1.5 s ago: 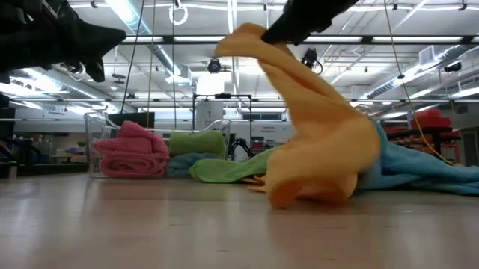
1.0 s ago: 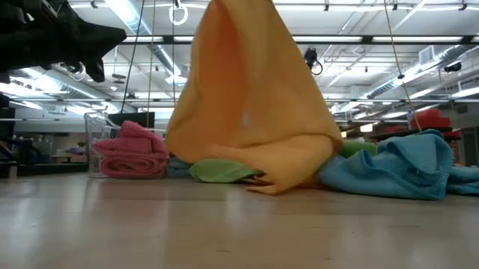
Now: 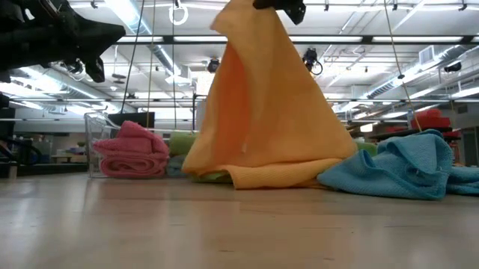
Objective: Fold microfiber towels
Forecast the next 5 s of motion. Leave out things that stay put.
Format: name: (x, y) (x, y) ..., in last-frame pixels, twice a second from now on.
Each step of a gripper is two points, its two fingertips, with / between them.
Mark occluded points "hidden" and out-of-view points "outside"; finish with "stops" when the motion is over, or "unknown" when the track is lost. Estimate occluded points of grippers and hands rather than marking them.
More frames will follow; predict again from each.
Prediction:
orange microfiber towel: (263, 114) (263, 121) (263, 129) (249, 126) (230, 121) (210, 116) (190, 110) (166, 102) (171, 105) (185, 94) (199, 79)
robot's left gripper: (124, 31)/(123, 29) (126, 38)/(125, 36) (123, 31)/(122, 30) (120, 39)/(119, 38) (119, 61)/(112, 52) (130, 65)/(115, 50) (140, 78)/(132, 66) (139, 84)/(131, 74) (134, 79)/(133, 77) (130, 45)/(130, 45) outside
robot's right gripper: (255, 5)/(255, 6) (258, 20)/(257, 21) (226, 65)/(226, 66) (192, 61)/(192, 62) (175, 32)/(175, 33) (168, 3)/(169, 4) outside outside outside outside outside

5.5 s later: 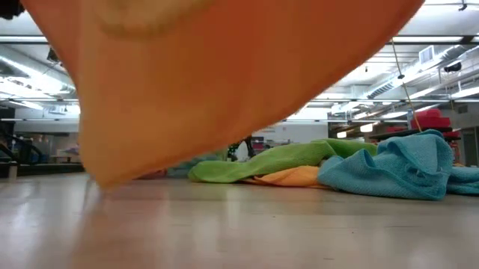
orange microfiber towel: (213, 64) (210, 108) (217, 136) (221, 146) (222, 151) (223, 157) (224, 163) (226, 168) (228, 173) (192, 189) (186, 194)
robot's left gripper: outside outside (164, 100)/(163, 99) (167, 112)/(167, 111) (165, 116)/(165, 116) (158, 124)/(157, 120) (144, 139)/(144, 135) (147, 136)/(146, 132) (135, 142)/(134, 138) (136, 101)/(127, 93) (130, 65)/(116, 55)
robot's right gripper: outside outside (235, 42)/(235, 43) (230, 62)/(230, 62) (233, 69)/(233, 70) (245, 79)/(246, 84) (228, 35)/(227, 52) (204, 111)/(209, 123) (119, 170)/(141, 173) (196, 187)/(181, 224) outside/(230, 64)

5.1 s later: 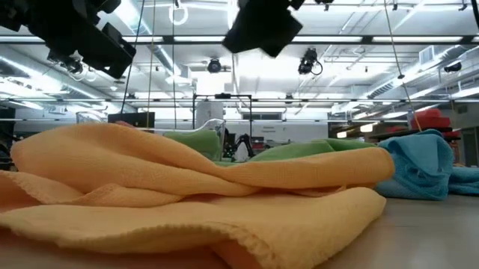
robot's left gripper: (130, 61)/(115, 51) (129, 85)/(110, 72) (105, 118)/(74, 87) (122, 159)/(98, 150) (137, 124)/(136, 125) (175, 112)/(173, 114) (171, 137)/(166, 141) (169, 119)/(156, 128) (162, 118)/(149, 127) stops
robot's right gripper: outside/(230, 44) (252, 56)/(235, 82) (255, 86)/(240, 103) (244, 87)/(234, 104) (256, 77)/(244, 96) (286, 114)/(274, 115) (284, 116)/(272, 114) (245, 106)/(238, 106) (250, 169)/(245, 155) (266, 189)/(260, 174) (269, 187)/(267, 182)

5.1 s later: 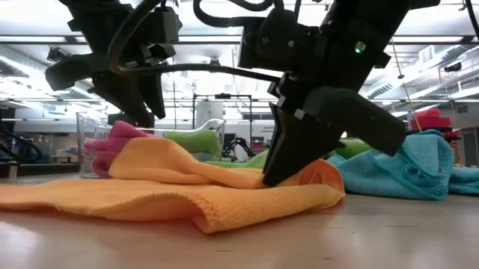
robot's left gripper: (162, 118)/(150, 127) (150, 127)/(129, 131) (153, 129)/(132, 134) (155, 147)/(140, 156) (149, 158)/(136, 168) (146, 161)/(133, 171) (169, 156)/(160, 166) stops
robot's right gripper: (269, 183)/(267, 179) (278, 170)/(277, 167) (287, 148)/(287, 146) (304, 158)/(302, 151) (289, 123)/(286, 118) (275, 142)/(269, 138) (252, 144)/(254, 140) (268, 150)/(266, 144) (276, 160)/(273, 154) (274, 159)/(273, 153) (272, 157)/(271, 150)

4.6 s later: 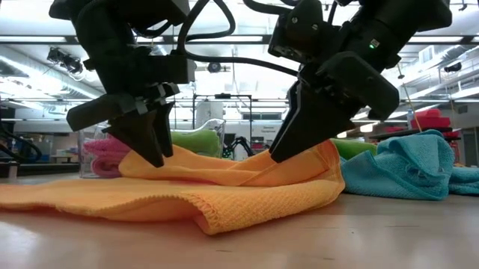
robot's left gripper: (170, 156)/(161, 165) (170, 156)/(161, 165) (172, 155)/(163, 165) (176, 154)/(166, 164) (167, 166)/(154, 177) (182, 162)/(171, 174) (185, 164)/(173, 175) (182, 152)/(170, 162) (164, 151)/(150, 159) (142, 157)/(121, 164) (148, 162)/(127, 169)
robot's right gripper: (275, 159)/(273, 153) (269, 154)/(269, 148) (274, 171)/(274, 164) (281, 178)/(281, 170) (282, 187)/(279, 179) (276, 183)/(275, 181) (275, 182)/(273, 180) (276, 174)/(275, 172) stops

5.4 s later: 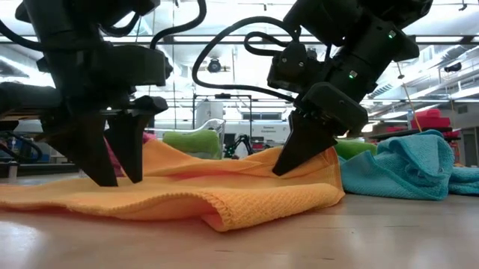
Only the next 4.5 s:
orange microfiber towel: (189, 188) (188, 189) (187, 191) (186, 194) (186, 194) (187, 193) (192, 188) (201, 179) stops
robot's left gripper: (133, 187)/(108, 198) (113, 195)/(80, 205) (110, 197)/(76, 207) (107, 198)/(72, 208) (107, 198)/(72, 208) (114, 197)/(81, 206) (120, 195)/(91, 204) (122, 186)/(94, 194) (122, 159)/(97, 164) (171, 133)/(160, 140)
robot's right gripper: (276, 173)/(276, 172) (276, 173)/(276, 172) (270, 166)/(271, 166) (283, 173)/(283, 170) (291, 158)/(289, 156) (297, 165)/(297, 164) (274, 123)/(274, 123) (269, 97)/(269, 97) (264, 87)/(264, 88) (259, 88)/(259, 88)

